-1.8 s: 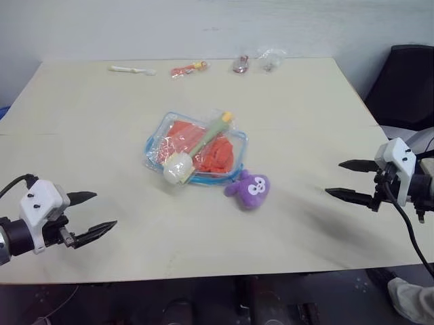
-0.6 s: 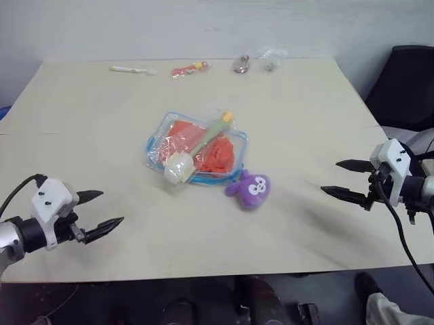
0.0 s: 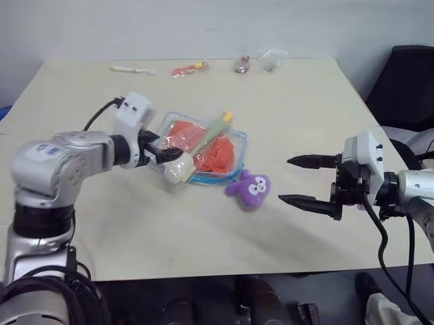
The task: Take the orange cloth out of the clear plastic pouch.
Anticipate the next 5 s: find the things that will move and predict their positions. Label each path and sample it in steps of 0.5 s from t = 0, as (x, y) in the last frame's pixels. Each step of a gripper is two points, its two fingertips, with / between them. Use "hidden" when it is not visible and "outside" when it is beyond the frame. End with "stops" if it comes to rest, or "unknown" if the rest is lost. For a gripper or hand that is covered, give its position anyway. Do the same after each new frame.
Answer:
green brush in plastic wrap: (195, 149) (199, 147) (161, 133) (141, 131) (132, 134) (134, 135) (132, 135) (91, 156) (51, 176) (10, 196) (10, 193)
left gripper: (160, 137)/(183, 151) (173, 150)/(190, 161) (119, 152)/(127, 168) (60, 157)/(68, 177) (84, 146)/(112, 154) (111, 154)/(130, 162) (120, 155)/(124, 157) (96, 143)/(108, 156) (72, 132)/(92, 155) (95, 138)/(110, 172) (146, 146)/(146, 167)
right gripper: (287, 161)/(278, 196) (283, 170)/(275, 207) (276, 169)/(272, 208) (264, 163)/(265, 202) (262, 162)/(262, 200) (267, 161)/(263, 199) (268, 160)/(264, 198) (264, 159)/(261, 196) (259, 157)/(258, 194) (259, 152)/(256, 188) (279, 156)/(268, 191)

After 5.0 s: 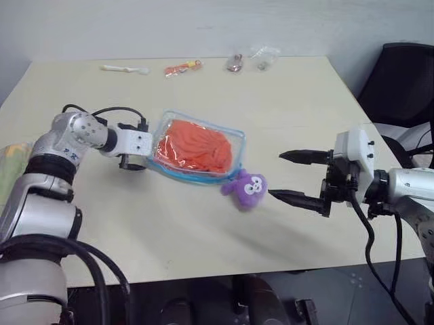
clear pouch with blue trim: (195, 149) (201, 148) (204, 147) (202, 148) (208, 157) (204, 170) (189, 173) (187, 167) stops
orange cloth: (193, 148) (200, 147) (203, 146) (200, 147) (206, 156) (204, 169) (189, 172) (188, 166) stops
purple plush bunny charm: (247, 190) (251, 189) (252, 189) (253, 189) (261, 195) (269, 203) (270, 204) (270, 204) (270, 204) (268, 204) (267, 207)
left gripper: (146, 146)/(146, 167) (151, 130)/(147, 157) (163, 133)/(157, 158) (162, 149)/(160, 160) (170, 164)/(170, 168) (172, 180)/(172, 184) (156, 185)/(156, 189) (153, 180)/(154, 198) (134, 176)/(141, 205) (136, 184)/(141, 217) (149, 169)/(153, 204)
right gripper: (279, 156)/(268, 191) (285, 153)/(271, 188) (286, 149)/(271, 185) (277, 153)/(266, 190) (272, 159)/(264, 196) (267, 164)/(262, 201) (259, 166)/(257, 203) (260, 169)/(257, 206) (272, 173)/(265, 206) (281, 177)/(270, 206) (277, 194)/(269, 215)

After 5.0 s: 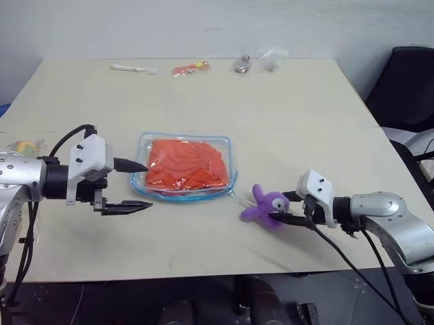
green brush in plastic wrap: (16, 190) (16, 190) (10, 195) stops
purple plush bunny charm: (267, 207) (256, 219) (229, 221) (233, 220) (241, 208) (230, 202) (201, 215) (202, 216) (203, 215) stops
left gripper: (149, 169)/(153, 204) (162, 167)/(165, 203) (172, 170)/(174, 207) (176, 171)/(177, 208) (178, 173)/(180, 209) (177, 175)/(180, 212) (179, 178)/(182, 215) (189, 185)/(190, 222) (191, 189)/(192, 225) (189, 187)/(191, 224) (190, 185)/(191, 221)
right gripper: (277, 194)/(269, 215) (264, 212)/(260, 219) (235, 213)/(231, 219) (240, 209)/(231, 228) (249, 196)/(237, 222) (241, 191)/(230, 213) (228, 202)/(217, 222) (233, 181)/(228, 206) (221, 175)/(221, 190) (220, 176)/(222, 184) (223, 169)/(224, 183)

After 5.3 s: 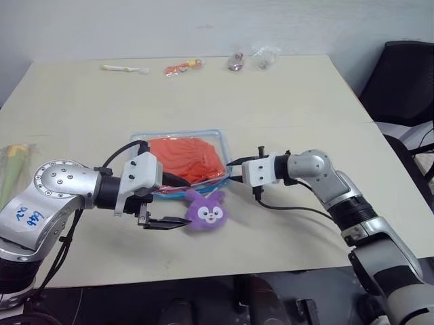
clear pouch with blue trim: (180, 165) (178, 165) (178, 165) (178, 165) (181, 166) (190, 167) (193, 172) (193, 172) (195, 172) (198, 172) (200, 170)
orange cloth: (184, 163) (181, 163) (180, 163) (181, 163) (184, 164) (191, 165) (195, 170) (195, 170) (197, 170) (199, 170) (201, 168)
purple plush bunny charm: (206, 211) (203, 213) (209, 211) (207, 212) (180, 208) (123, 210) (106, 203) (109, 212) (106, 216) (109, 215) (109, 215)
left gripper: (191, 185)/(192, 221) (191, 202)/(185, 238) (203, 198)/(200, 229) (197, 206)/(197, 226) (165, 211)/(167, 216) (106, 212)/(108, 217) (91, 206)/(94, 211) (112, 195)/(119, 219) (145, 177)/(149, 213) (161, 174)/(164, 208) (166, 188)/(167, 194)
right gripper: (226, 165)/(228, 177) (223, 175)/(225, 180) (222, 178)/(224, 181) (222, 178)/(224, 182) (226, 180)/(228, 183) (237, 180)/(239, 183) (241, 183)/(243, 187) (245, 173)/(244, 193) (249, 158)/(245, 193) (247, 162)/(239, 195) (248, 159)/(238, 192)

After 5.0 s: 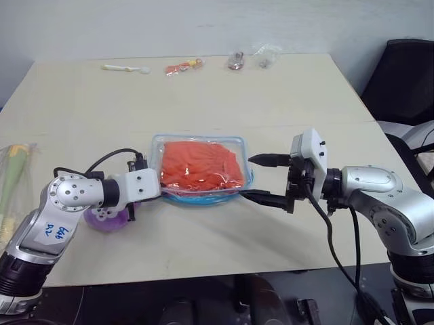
clear pouch with blue trim: (200, 170) (201, 168) (203, 165) (205, 163) (205, 162) (206, 161) (207, 160) (207, 160) (206, 160) stops
orange cloth: (201, 168) (202, 166) (204, 164) (205, 162) (206, 161) (206, 161) (207, 160) (207, 160) (206, 160) (202, 159) (201, 159)
purple plush bunny charm: (109, 215) (115, 212) (122, 209) (128, 207) (129, 206) (132, 205) (137, 202) stops
left gripper: (166, 188)/(167, 194) (168, 181)/(168, 184) (169, 171)/(170, 174) (171, 163)/(171, 166) (173, 162)/(174, 165) (175, 161)/(176, 164) (178, 159)/(179, 162) (179, 160)/(179, 163) (179, 160)/(180, 163) (181, 158)/(182, 161) (183, 160)/(184, 162)
right gripper: (248, 159)/(238, 192) (239, 166)/(231, 194) (228, 173)/(223, 196) (218, 179)/(215, 195) (211, 177)/(212, 183) (218, 172)/(215, 181) (224, 165)/(216, 182) (223, 166)/(221, 183) (220, 168)/(223, 183) (206, 167)/(212, 182) (208, 175)/(210, 178)

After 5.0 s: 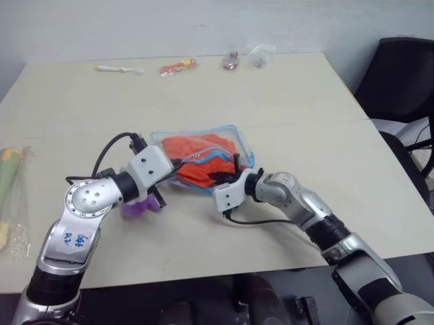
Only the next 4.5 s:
clear pouch with blue trim: (203, 158) (214, 159) (227, 160) (241, 160) (232, 165) (222, 178) (219, 182) (216, 183) stops
orange cloth: (201, 159) (213, 170) (227, 183) (241, 197) (230, 195) (277, 137) (317, 115) (331, 122) (329, 149) (327, 177)
purple plush bunny charm: (140, 201) (143, 200) (147, 199) (151, 198) (148, 199) (149, 199) (148, 198) (144, 197) stops
left gripper: (183, 160)/(184, 162) (186, 165)/(186, 168) (189, 172)/(190, 175) (192, 178)/(193, 181) (190, 174)/(191, 177) (181, 165)/(187, 183) (167, 182)/(175, 214) (156, 177)/(158, 212) (148, 159)/(149, 193) (140, 142)/(140, 174)
right gripper: (208, 175)/(210, 178) (223, 176)/(226, 181) (242, 177)/(245, 185) (261, 179)/(264, 189) (262, 169)/(263, 182) (303, 119)/(302, 127) (339, 96)/(337, 104) (363, 113)/(358, 125) (380, 154)/(371, 174) (398, 196)/(383, 224)

